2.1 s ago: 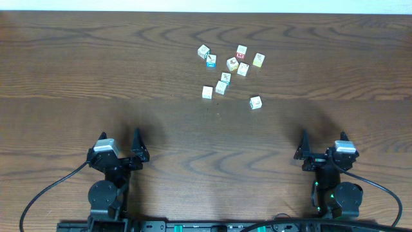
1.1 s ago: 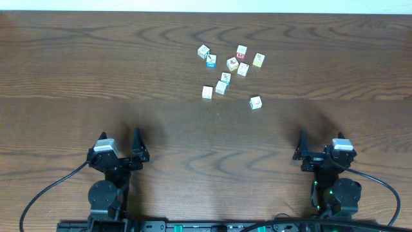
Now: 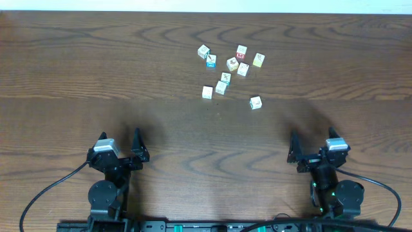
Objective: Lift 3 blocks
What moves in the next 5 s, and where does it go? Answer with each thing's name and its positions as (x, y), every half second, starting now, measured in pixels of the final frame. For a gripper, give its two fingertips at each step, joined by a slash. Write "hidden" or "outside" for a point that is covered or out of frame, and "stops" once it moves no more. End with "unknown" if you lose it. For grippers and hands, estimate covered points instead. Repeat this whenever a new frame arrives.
robot's left gripper: (106, 132)/(137, 129) (106, 132)/(137, 129) (105, 132)/(137, 129) (105, 132)/(137, 129) (105, 132)/(137, 129) (109, 133)/(140, 130) (128, 115)/(156, 113) (153, 114)/(177, 114) (155, 111)/(179, 113) (171, 100)/(194, 102) (185, 96)/(208, 100)
robot's right gripper: (293, 133)/(327, 129) (289, 134)/(322, 130) (282, 127)/(313, 120) (273, 121)/(302, 116) (257, 118)/(284, 113) (255, 112)/(282, 108) (247, 97)/(273, 92) (249, 103)/(267, 99) (249, 102)/(267, 98) (251, 106)/(264, 103) (252, 106)/(263, 104)

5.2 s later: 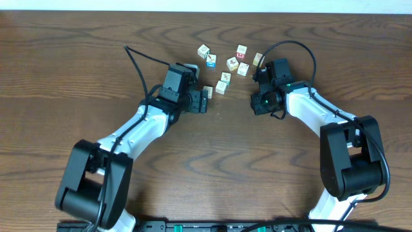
white letter block: (207, 92) hidden hidden hidden (208, 81) (196, 102) (194, 122) (206, 130) (218, 138) stops
white block with green side: hidden hidden hidden hidden hidden (269, 109) (265, 115) (258, 124) (252, 134) (249, 136) (246, 137)
robot's left gripper: (183, 90)/(207, 95) (192, 92)/(215, 98) (198, 90)/(211, 93) (201, 91)/(208, 93) (200, 89)/(207, 91) (189, 102)/(197, 104) (194, 127)/(201, 129) (200, 136)/(208, 136) (213, 141)/(220, 142) stops
robot's right gripper: (253, 105)/(262, 104) (253, 105)/(262, 103) (254, 105)/(261, 103) (254, 105)/(261, 104) (255, 108)/(262, 107) (263, 101)/(270, 100) (256, 136)/(263, 135) (252, 137)/(259, 136) (248, 137)/(255, 137) (248, 137)/(255, 137) (241, 140)/(248, 139)

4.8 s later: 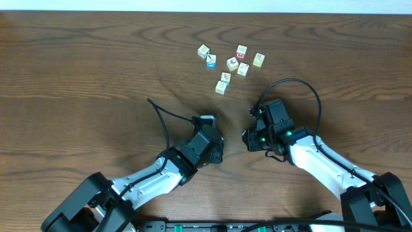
white block with green side: (248, 137) (244, 138) (243, 140) stops
robot's left gripper: (214, 143)/(221, 143) (213, 141)/(223, 142) (211, 141)/(225, 142) (212, 134)/(225, 136) (189, 115)/(207, 117) (188, 105)/(209, 109) (202, 92)/(223, 99) (200, 85)/(221, 93) (205, 80)/(226, 89) (209, 81)/(226, 88) (214, 84)/(225, 88)
robot's right gripper: (244, 139)/(251, 138) (240, 141)/(247, 140) (239, 142)/(251, 141) (250, 134)/(255, 133) (269, 122)/(275, 122) (278, 130)/(278, 130) (277, 128)/(279, 128) (267, 135)/(267, 135) (249, 141)/(249, 141) stops

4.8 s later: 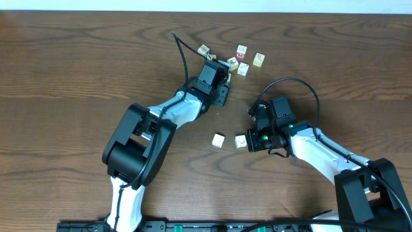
robot's left gripper: (213, 84)/(225, 89) (217, 86)/(221, 88) (208, 86)/(214, 89) (195, 98)/(201, 100) (187, 111)/(194, 113) (189, 133)/(196, 135) (209, 145)/(215, 148) (205, 144)/(219, 149) (202, 140)/(216, 145) (196, 146)/(202, 148) (201, 151)/(204, 152)

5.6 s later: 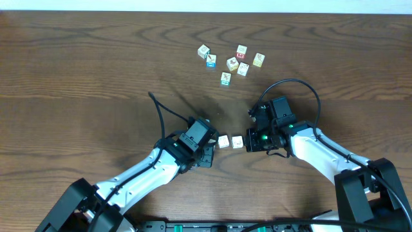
white block with green side: (238, 142) (238, 142) (236, 142) (234, 142) (232, 143) (229, 144) stops
robot's left gripper: (204, 153)/(206, 153) (208, 150)/(210, 150) (210, 146)/(213, 147) (211, 147)/(214, 148) (211, 154)/(214, 154) (210, 155)/(213, 156) (207, 157)/(210, 157) (184, 135)/(185, 135) (191, 132)/(192, 132) (196, 133)/(197, 133) (198, 135)/(199, 136)
robot's right gripper: (243, 143)/(243, 143) (243, 143)/(243, 143) (242, 143)/(242, 143) (239, 142)/(239, 142) (239, 143)/(239, 143) (238, 146)/(238, 146) stops

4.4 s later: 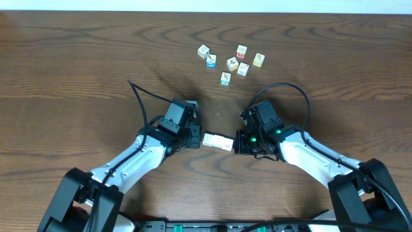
robot's left gripper: (196, 132)/(197, 133) (198, 134)/(199, 134) (202, 135)/(202, 135) (205, 138)/(206, 138) (203, 138)/(204, 138) (204, 137)/(205, 137) (205, 137)/(206, 137) stops

